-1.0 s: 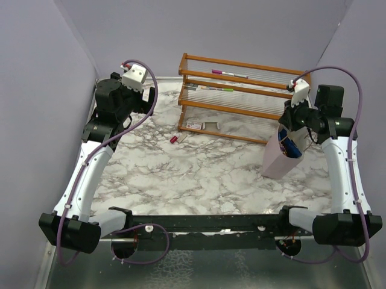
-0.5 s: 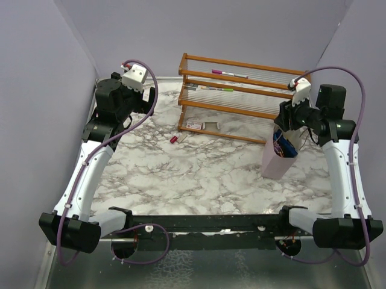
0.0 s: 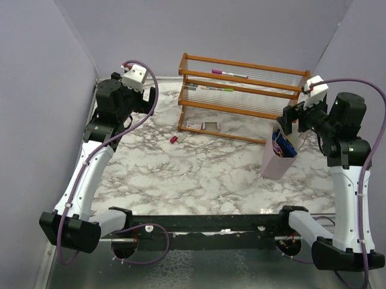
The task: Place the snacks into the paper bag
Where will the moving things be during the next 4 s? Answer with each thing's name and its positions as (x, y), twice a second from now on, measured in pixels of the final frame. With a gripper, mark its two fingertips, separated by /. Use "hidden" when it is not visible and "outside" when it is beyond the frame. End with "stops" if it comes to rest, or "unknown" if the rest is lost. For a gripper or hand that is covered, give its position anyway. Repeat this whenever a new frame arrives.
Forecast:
robot's left gripper: (131, 87)/(155, 96) (125, 86)/(150, 94) stops
robot's right gripper: (278, 117)/(301, 106) (290, 106)/(318, 98) (290, 107)/(320, 99) (290, 108)/(320, 100) (292, 108)/(322, 100) (295, 106)/(325, 100) (291, 103)/(320, 98) (299, 103)/(330, 99) (304, 103)/(335, 100)

